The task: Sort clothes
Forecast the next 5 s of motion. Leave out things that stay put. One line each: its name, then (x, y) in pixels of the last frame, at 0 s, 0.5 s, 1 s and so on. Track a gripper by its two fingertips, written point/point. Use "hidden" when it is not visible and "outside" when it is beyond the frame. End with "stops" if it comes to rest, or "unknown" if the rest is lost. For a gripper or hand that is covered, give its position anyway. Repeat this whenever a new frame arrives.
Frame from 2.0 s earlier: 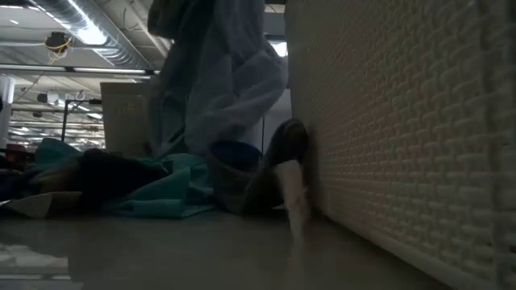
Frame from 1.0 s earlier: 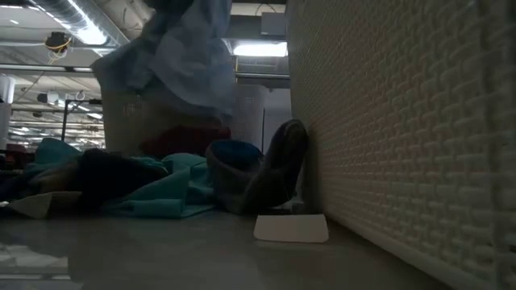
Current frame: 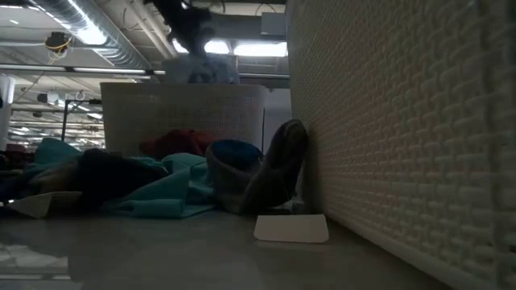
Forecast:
robot's left gripper: (207, 60)/(208, 60) (205, 139)/(205, 139) (207, 141)/(210, 142) (202, 52)/(209, 50) (194, 5)/outside (196, 55)/(193, 47) (184, 122)/(184, 124) (173, 140)/(171, 144) (172, 141)/(170, 146) (172, 142)/(170, 146) (176, 128)/(176, 128)

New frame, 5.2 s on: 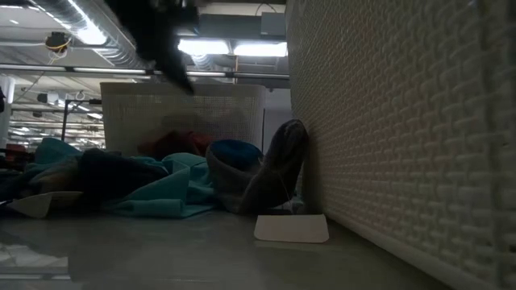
red garment: (179, 151) (179, 151) (179, 151) (183, 141) (205, 94) (220, 59) (206, 74) (192, 89) (184, 98) hidden hidden
robot's left gripper: (196, 91)/(196, 91) (198, 75)/(198, 75) (173, 127)/(171, 131) (183, 138)/(181, 143) (200, 110)/(200, 110) outside (193, 13)/(193, 13) (186, 60)/(186, 61) (174, 45)/(182, 48) (193, 9)/outside (173, 57)/(169, 39)

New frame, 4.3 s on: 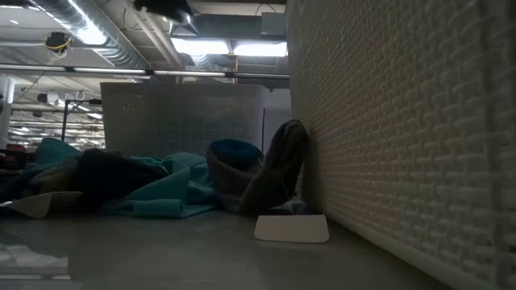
teal shirt: (141, 182) (141, 182) (141, 182) (142, 182) (144, 182) (154, 177) (188, 140) (215, 73) (211, 44) (199, 62) (198, 96)
grey-brown socks with blue cuffs: (258, 173) (258, 173) (258, 173) (258, 173) (258, 174) (260, 179) (260, 195) (242, 200) stops
grey socks with tan toes: (58, 177) (58, 177) (58, 177) (58, 177) (59, 177) (64, 177) (83, 177) (119, 178) stops
black socks with tag: (111, 178) (111, 178) (111, 178) (111, 178) (112, 178) (114, 178) (134, 174) (188, 166) (180, 175) stops
navy socks with purple toes: (20, 188) (20, 188) (20, 188) (20, 188) (21, 188) (24, 189) (35, 190) (55, 188) stops
robot's left gripper: (184, 18)/(192, 13) (187, 27)/(182, 8) (161, 108)/(161, 104) (167, 159)/(166, 167) (163, 195)/(162, 200) (172, 180)/(171, 181) (200, 92)/(200, 92) outside outside (194, 16)/(196, 17) (185, 116)/(188, 119)

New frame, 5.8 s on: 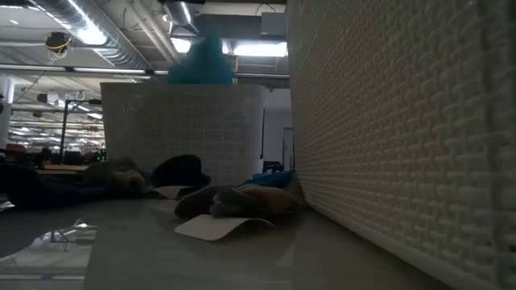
teal shirt: (202, 79) (200, 82) (200, 84) (200, 84) (200, 84) (200, 84) (200, 84) (198, 93) stops
blue sock: (266, 180) (266, 180) (266, 180) (266, 180) (266, 176) (268, 151) (221, 66) hidden hidden hidden hidden
robot's left gripper: (204, 2)/outside (207, 18)/(205, 8) (235, 99)/(237, 96) (263, 163)/(271, 165) (266, 190)/(267, 191) (254, 125)/(254, 125) (206, 41)/(206, 41) (173, 110)/(174, 110) (170, 111)/(174, 113) (174, 62)/(182, 61) (192, 34)/(189, 22)

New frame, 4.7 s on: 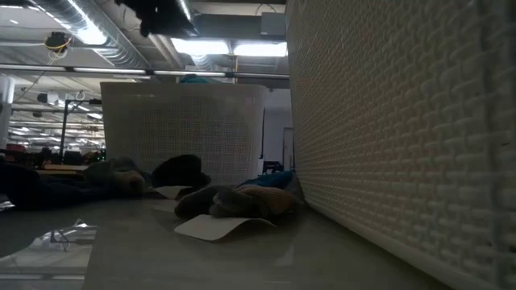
grey socks with tan toes: (116, 177) (116, 177) (116, 178) (118, 182) (182, 73) (179, 66) (160, 84) hidden hidden hidden hidden
black socks with tag: (180, 175) (180, 175) (180, 175) (180, 175) (182, 175) (182, 176) (182, 176) (182, 176) (182, 176) (182, 177) (189, 146)
robot's left gripper: (189, 36)/(193, 29) (178, 57)/(172, 43) (131, 163)/(121, 160) (119, 179)/(119, 179) (190, 36)/(190, 36) (178, 15)/(178, 15) (156, 57)/(160, 60) (194, 16)/(197, 6) (191, 83)/(185, 74) (185, 169)/(178, 169) (187, 152)/(186, 152)

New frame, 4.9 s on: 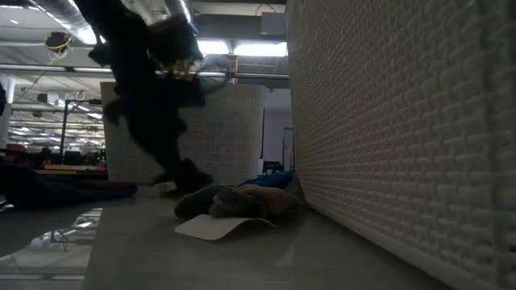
black socks with tag: (182, 178) (216, 19) (196, 40) (196, 80) stops
navy socks with purple toes: (55, 188) (55, 188) (55, 188) (55, 188) (55, 188) (58, 187) (67, 183) (157, 108) (222, 39) (226, 50) (221, 63)
robot's left gripper: (180, 174)/(180, 174) (213, 15)/(213, 15) (190, 29)/(190, 29) (189, 23)/(195, 20) (156, 47)/(145, 32) (102, 165)/(93, 163) (113, 195)/(108, 197) (183, 89)/(183, 89) outside (220, 35)/(224, 37) (212, 32)/(221, 33)

